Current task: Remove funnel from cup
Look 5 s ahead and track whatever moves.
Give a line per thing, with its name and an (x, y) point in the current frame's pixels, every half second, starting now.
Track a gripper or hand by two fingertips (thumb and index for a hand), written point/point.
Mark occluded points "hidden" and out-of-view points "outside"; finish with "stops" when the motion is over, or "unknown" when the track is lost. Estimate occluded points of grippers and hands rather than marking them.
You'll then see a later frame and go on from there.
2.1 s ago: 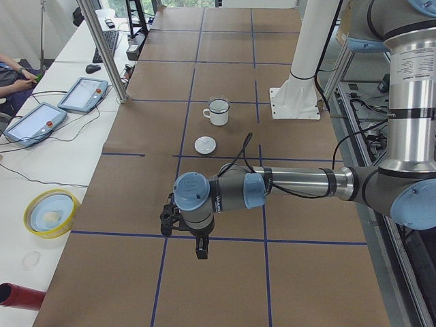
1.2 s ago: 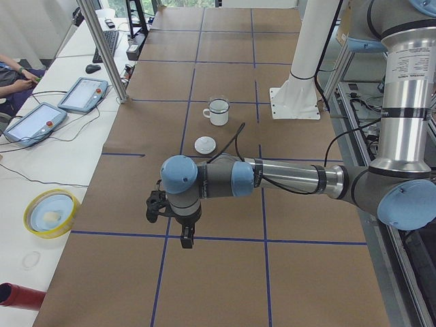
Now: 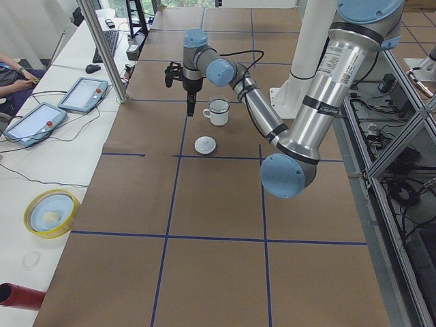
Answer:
clear glass funnel: (219, 105) (219, 105) (219, 105) (219, 105) (219, 105) (219, 106) (220, 105) (223, 99) (220, 94) (201, 93) (185, 97)
green-handled reacher stick: (54, 55) (52, 58) (50, 61) (48, 64) (45, 66) (43, 67) (42, 68) (42, 68) (43, 67) (47, 63) (50, 59)
robot's left gripper: (190, 116)/(192, 102) (206, 105)/(206, 92) (213, 104)/(213, 93) (216, 103)/(216, 93) (221, 104)/(221, 95) (221, 103)/(221, 100) (221, 101)/(221, 100) (222, 97)/(222, 96) (221, 86)/(221, 86) (204, 77)/(204, 76) (178, 89)/(177, 88)

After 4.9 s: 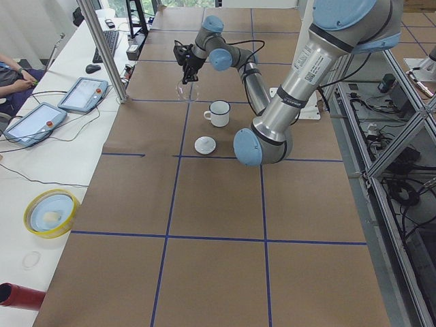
clear glass funnel: (188, 92) (176, 108) (165, 124) (165, 127) (165, 131) stops
robot's left gripper: (185, 84)/(184, 83) (164, 102)/(164, 101) (159, 116)/(158, 115) (159, 121)/(158, 120) (159, 124)/(158, 122) (163, 128)/(158, 120) (170, 123)/(162, 107) (187, 126)/(181, 110) (196, 130)/(193, 115) (200, 135)/(200, 121) (203, 141)/(204, 128)

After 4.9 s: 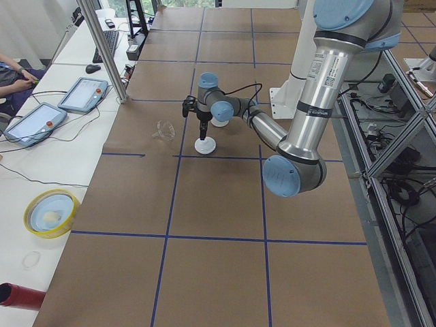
white round lid: (205, 145) (205, 145) (205, 145) (205, 145) (205, 145) (205, 145) (205, 145) (205, 145) (207, 135) (208, 125) (207, 114)
green-handled reacher stick: (53, 55) (53, 55) (53, 55) (53, 55) (53, 55) (53, 47) (41, 40) (17, 40) (13, 50) stops
robot's left gripper: (202, 140)/(204, 127) (202, 144)/(204, 131) (201, 145)/(203, 133) (202, 146)/(203, 135) (204, 147)/(205, 136) (204, 147)/(205, 137) (204, 147)/(205, 138) (205, 146)/(205, 140) (208, 139)/(208, 134) (207, 118)/(207, 113) (211, 100)/(210, 96)

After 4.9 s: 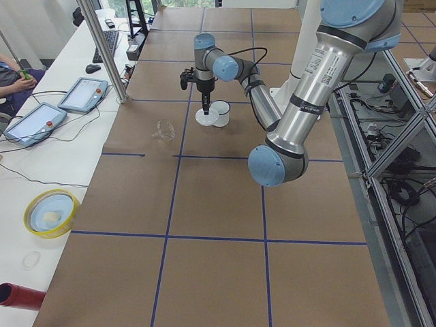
white round lid: (206, 117) (210, 108) (213, 103) (215, 105) (217, 106) stops
green-handled reacher stick: (10, 50) (11, 50) (11, 50) (11, 50) (10, 50) (10, 50) (10, 50) (10, 50) (8, 46) (4, 49) (1, 52)
human hand on the left: (27, 78)/(33, 80) (27, 78)/(32, 79) (26, 78)/(32, 79) (26, 77)/(32, 79) (26, 77)/(31, 78) (26, 77)/(31, 78) (25, 77)/(31, 78) (25, 76)/(31, 77) (23, 74)/(29, 74) (15, 67)/(21, 67) (7, 60)/(12, 59)
robot's left gripper: (209, 103)/(208, 99) (212, 100)/(211, 95) (214, 102)/(213, 98) (218, 102)/(217, 98) (218, 105)/(217, 101) (220, 104)/(219, 100) (220, 103)/(219, 99) (221, 104)/(220, 100) (222, 104)/(220, 97) stops

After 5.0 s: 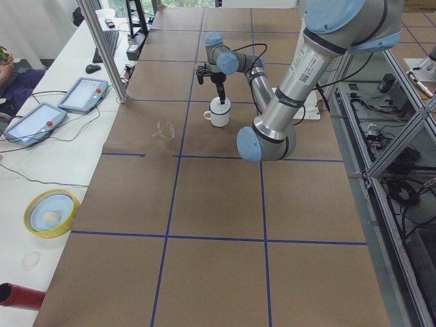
green-handled reacher stick: (1, 52) hidden hidden hidden hidden hidden hidden hidden (7, 8) stops
robot's left gripper: (223, 105)/(221, 94) (227, 107)/(224, 97) (228, 108)/(225, 98) (229, 110)/(226, 99) (229, 109)/(227, 99) (219, 99)/(216, 87) (193, 100)/(192, 87) (163, 130)/(169, 116) (159, 186)/(168, 166) (183, 228)/(189, 204) (189, 237)/(194, 213)

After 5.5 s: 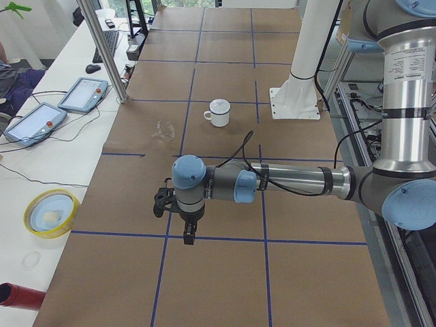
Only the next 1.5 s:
green-handled reacher stick: (7, 10) (9, 22) (6, 13) (3, 4)

